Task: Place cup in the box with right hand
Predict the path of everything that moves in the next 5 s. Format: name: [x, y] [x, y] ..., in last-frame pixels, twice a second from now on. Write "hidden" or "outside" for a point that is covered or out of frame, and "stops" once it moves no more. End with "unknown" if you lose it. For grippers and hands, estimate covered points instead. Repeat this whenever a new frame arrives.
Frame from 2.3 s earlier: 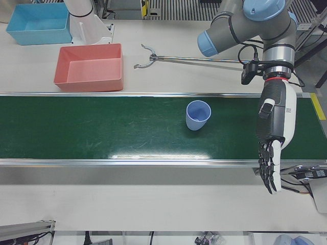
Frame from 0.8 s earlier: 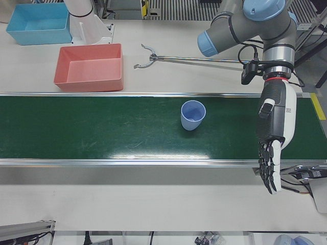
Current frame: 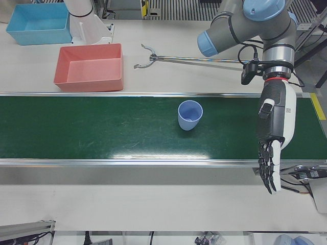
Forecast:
blue plastic cup: [190, 115] [188, 115] [186, 115] [184, 115] [183, 115] [181, 115] [179, 115] [178, 115] [176, 115] [174, 115] [173, 115]

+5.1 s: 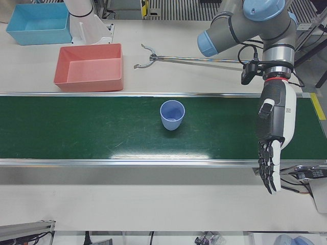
blue plastic cup: [172, 115] [170, 115] [168, 115] [167, 115] [165, 115] [163, 115] [162, 115] [160, 115] [158, 115] [156, 115] [154, 115]

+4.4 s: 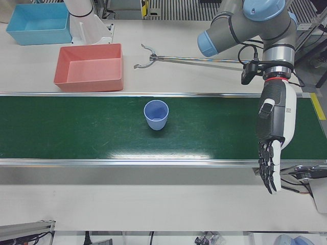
blue plastic cup: [156, 115] [155, 115] [153, 115] [151, 115] [149, 115] [147, 115] [145, 115] [144, 115] [142, 115] [140, 115] [138, 115]

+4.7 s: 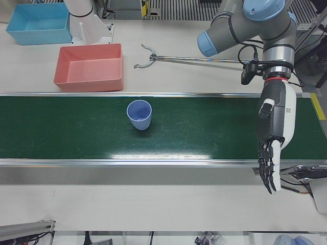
blue plastic cup: [139, 115] [138, 115] [136, 115] [134, 115] [132, 114] [131, 114] [129, 114] [128, 114] [125, 114] [123, 114] [121, 114]

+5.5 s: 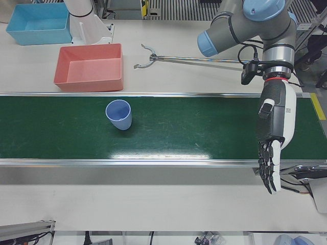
blue plastic cup: [119, 114] [118, 114] [116, 114] [114, 114] [112, 114] [110, 114] [109, 114] [107, 114] [105, 114] [104, 114] [102, 114]

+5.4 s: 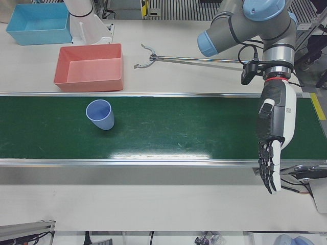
blue plastic cup: [101, 114] [99, 114] [97, 114] [96, 114] [94, 114] [92, 114] [91, 114] [89, 114] [87, 114] [85, 114] [83, 114]

